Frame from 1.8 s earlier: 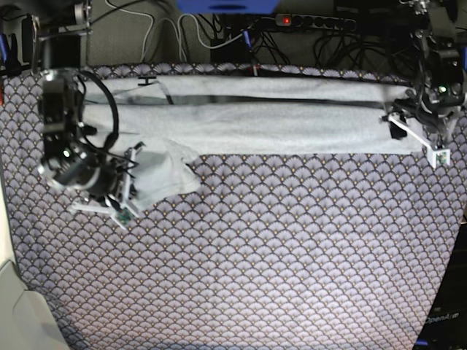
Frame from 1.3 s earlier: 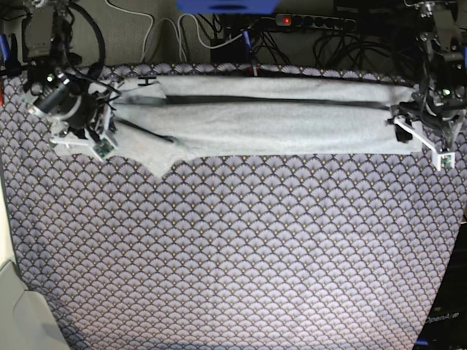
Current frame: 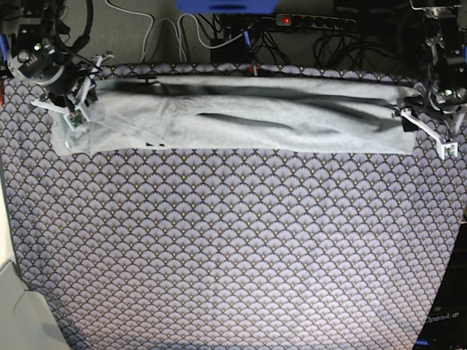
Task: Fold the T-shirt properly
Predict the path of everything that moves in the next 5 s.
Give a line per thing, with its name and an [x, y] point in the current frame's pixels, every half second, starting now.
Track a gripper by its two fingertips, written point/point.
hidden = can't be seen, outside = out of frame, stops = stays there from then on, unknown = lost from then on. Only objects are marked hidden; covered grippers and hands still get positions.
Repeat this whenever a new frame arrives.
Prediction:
light grey T-shirt: [233, 115] [233, 115] [233, 115] [233, 115] [233, 115] [233, 116] [230, 117] [217, 116] [200, 116] [192, 116] [185, 116]
robot's left gripper: [435, 123]/[407, 127] [435, 124]/[407, 128] [434, 135]/[406, 139] [418, 121]/[392, 129] [403, 123]/[398, 125] [404, 121]/[401, 122] [386, 147]/[383, 148] [345, 133]/[341, 134] [263, 129]/[260, 130] [241, 151]/[237, 151] [211, 138]/[207, 137]
robot's right gripper: [95, 99]/[88, 103] [96, 93]/[81, 102] [75, 110]/[59, 118] [76, 110]/[60, 117] [76, 113]/[60, 120] [72, 117]/[70, 118] [77, 117]/[76, 118] [77, 118]/[76, 118] stops

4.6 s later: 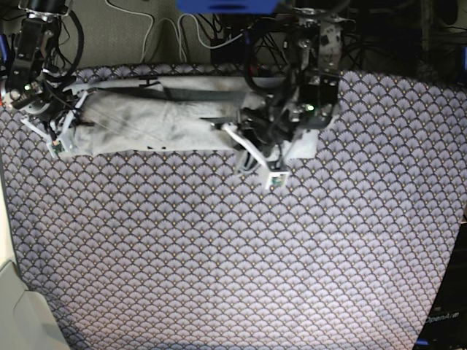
light grey T-shirt: [190, 116] [184, 116] [182, 116] [181, 116] [180, 117] [180, 117] [180, 117] [180, 117] [180, 117] [179, 116] [180, 112]
robot's left gripper: [235, 144]/[232, 144] [210, 137]/[206, 137] [208, 141]/[204, 141] [211, 138]/[181, 131] [231, 160]/[214, 160] [213, 133]/[213, 133] [194, 133]/[193, 133] [255, 127]/[255, 127] [271, 122]/[270, 122] [261, 122]/[261, 122] [266, 111]/[266, 111]
robot's right gripper: [81, 118]/[80, 118] [81, 118]/[80, 118] [81, 118]/[80, 118] [84, 117]/[83, 117] [84, 116]/[83, 117] [84, 116]/[83, 117] [84, 116]/[83, 117] [82, 117]/[80, 117] [62, 133]/[53, 138] [37, 131]/[18, 134] [57, 120]/[39, 122]

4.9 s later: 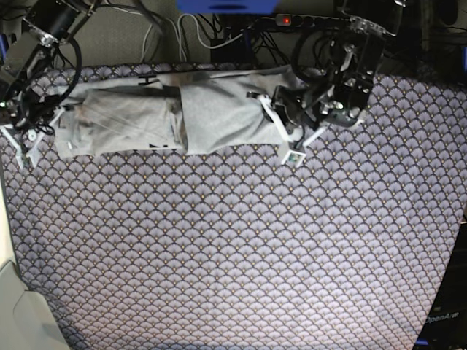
robot's right gripper: [57, 119]/[39, 121] [64, 126]/[44, 128] [62, 128]/[44, 128] [56, 130]/[37, 131] [53, 134]/[35, 134] [56, 126]/[39, 125] [58, 130]/[41, 130] [52, 137]/[35, 137] [63, 122]/[46, 121] [62, 122]/[46, 121] [70, 125]/[53, 126]

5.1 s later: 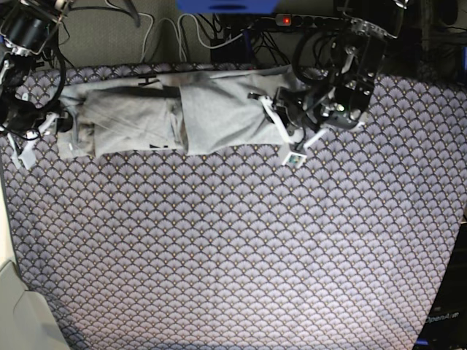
light grey T-shirt: [180, 112] [180, 112] [180, 112] [180, 112] [180, 112] [189, 114] [206, 114] [223, 117] [230, 118] [235, 118] [236, 116]
robot's left gripper: [267, 112]/[267, 112] [267, 113]/[267, 112] [267, 112]/[267, 112] [267, 112]/[267, 112] [288, 143]/[287, 143] [309, 110]/[309, 110] [300, 111]/[299, 111] [309, 108]/[309, 107] [378, 115]/[378, 115] [379, 112]/[379, 112] [383, 120]/[383, 120]
robot's right gripper: [70, 125]/[53, 126] [66, 128]/[49, 129] [67, 125]/[51, 124] [75, 126]/[66, 125] [65, 129]/[63, 129] [85, 133]/[82, 134] [122, 124]/[120, 125] [172, 143]/[169, 145] [211, 134]/[209, 136] [256, 134]/[253, 136] [274, 127]/[270, 131]

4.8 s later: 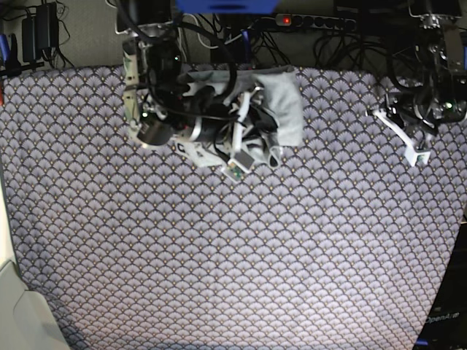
light grey T-shirt: [236, 117] [235, 116] [235, 115] [235, 115] [240, 115] [251, 113] [245, 114] stops
robot's left gripper: [380, 116]/[380, 116] [385, 119]/[385, 119] [400, 123]/[400, 123] [446, 136]/[446, 136] [440, 132]/[440, 132] [441, 130]/[441, 130] [440, 132]/[440, 132] [441, 132]/[441, 132] [441, 130]/[440, 130] [439, 131]/[439, 131] [393, 115]/[393, 115]
robot's right gripper: [272, 127]/[270, 130] [292, 113]/[281, 127] [260, 135]/[247, 152] [175, 144]/[160, 156] [180, 123]/[165, 132] [232, 113]/[219, 125] [195, 135]/[180, 150] [258, 101]/[247, 119] [244, 112]/[234, 120] [264, 102]/[253, 119] [205, 112]/[205, 114]

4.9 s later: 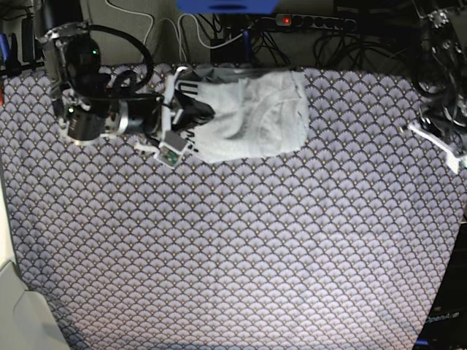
light grey T-shirt: [242, 114] [242, 114] [243, 116] [243, 119] [244, 120] [244, 120] [244, 122] [240, 127] [229, 138] [224, 145] [226, 145]
robot's left gripper: [418, 131]/[418, 131] [339, 82]/[338, 81] [293, 67]/[293, 67] [295, 86]/[294, 86] [307, 143]/[307, 143] [335, 105]/[334, 105] [301, 89]/[301, 89] [288, 107]/[288, 107] [243, 169]/[243, 169] [283, 187]/[283, 187] [367, 167]/[367, 167]
robot's right gripper: [211, 114]/[210, 116] [166, 124]/[165, 125] [159, 124]/[158, 125] [152, 124]/[151, 125] [154, 127]/[153, 128] [141, 148]/[140, 149] [168, 162]/[167, 164] [195, 137]/[194, 138] [184, 111]/[183, 112] [155, 134]/[154, 135] [200, 132]/[199, 133]

